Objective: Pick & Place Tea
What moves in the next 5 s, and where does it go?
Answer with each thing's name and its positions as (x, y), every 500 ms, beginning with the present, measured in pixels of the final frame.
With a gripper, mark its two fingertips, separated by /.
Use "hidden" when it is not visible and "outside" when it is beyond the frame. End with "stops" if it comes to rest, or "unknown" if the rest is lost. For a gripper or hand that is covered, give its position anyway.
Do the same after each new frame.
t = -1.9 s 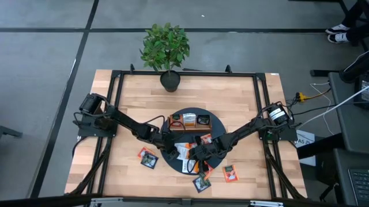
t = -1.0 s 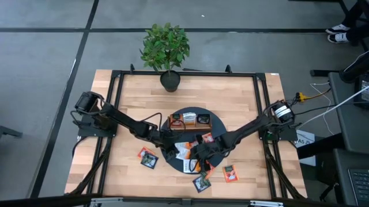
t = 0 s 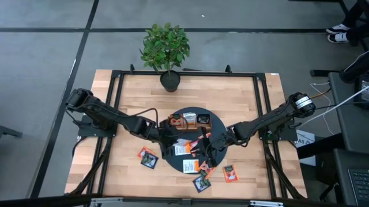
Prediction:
white and orange tea packet: (184, 143) (184, 139) (185, 136) (186, 133) (188, 133) (189, 132) (189, 132) (189, 132) (189, 129) (189, 126) (189, 123)
robot's left gripper: (178, 142)/(178, 142) (178, 138)/(178, 138) (181, 133)/(181, 133) (181, 133)/(181, 133) (183, 134)/(183, 134) (184, 135)/(184, 135) (185, 134)/(185, 134) (185, 133)/(185, 135) (181, 134)/(180, 140) (170, 134)/(170, 135) (169, 136)/(169, 136)
robot's right gripper: (191, 153)/(191, 151) (188, 145)/(188, 138) (186, 139)/(187, 129) (185, 136)/(186, 128) (185, 136)/(185, 129) (185, 136)/(185, 130) (186, 133)/(186, 133) (186, 135)/(186, 135) (186, 135)/(186, 135) (188, 129)/(188, 129) (187, 124)/(187, 124)

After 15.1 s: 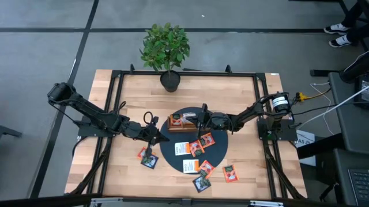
robot's left gripper: (170, 141)/(170, 141) (170, 141)/(170, 141) (170, 141)/(170, 141) (170, 141)/(170, 141) (170, 140)/(170, 140) (179, 145)/(179, 145) (187, 154)/(187, 155) (186, 157)/(186, 158) (187, 157)/(187, 157) (187, 155)/(187, 155) (187, 154)/(187, 154)
robot's right gripper: (186, 119)/(186, 118) (186, 120)/(187, 116) (187, 116)/(188, 111) (196, 123)/(196, 122) (201, 140)/(201, 139) (208, 155)/(208, 155) (213, 162)/(213, 162) (213, 168)/(213, 168) (206, 158)/(206, 158) (206, 158)/(206, 157) (206, 154)/(205, 151)

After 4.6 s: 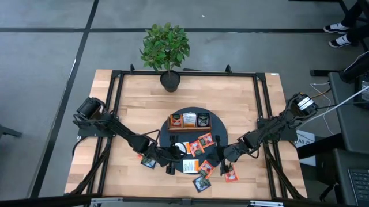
robot's left gripper: (187, 154)/(187, 155) (187, 153)/(187, 154) (188, 150)/(188, 150) (188, 150)/(188, 150) (188, 150)/(188, 150) (188, 150)/(188, 150) (188, 150)/(188, 150) (188, 150)/(188, 150) (188, 150)/(188, 150) (188, 150)/(188, 150) (190, 144)/(190, 144)
robot's right gripper: (205, 158)/(205, 157) (206, 154)/(205, 149) (208, 156)/(205, 147) (206, 154)/(203, 145) (203, 152)/(200, 144) (203, 152)/(200, 144) (202, 151)/(200, 144) (201, 150)/(198, 143) stops

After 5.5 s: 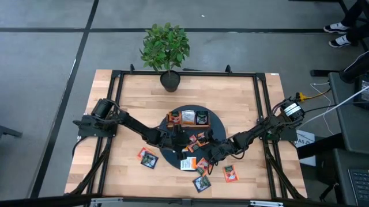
orange tea packet: (193, 144) (193, 144) (194, 143) (195, 142) (195, 142) (195, 143) (195, 144) (195, 144) (194, 150) (193, 159) (192, 169)
robot's left gripper: (191, 141)/(191, 142) (189, 140)/(189, 140) (188, 141)/(188, 141) (188, 140)/(188, 140) (188, 141)/(188, 141) (188, 142)/(188, 142) (191, 144)/(191, 144) (191, 141)/(192, 143) (190, 138)/(190, 144) (188, 143)/(187, 149) (186, 152)/(183, 157)
robot's right gripper: (201, 147)/(199, 140) (201, 147)/(199, 140) (201, 147)/(199, 140) (201, 144)/(199, 137) (201, 144)/(198, 138) (198, 145)/(197, 142) (198, 144)/(198, 144) (198, 144)/(198, 144) (197, 144)/(197, 144) (196, 151)/(196, 151) (197, 171)/(197, 171)

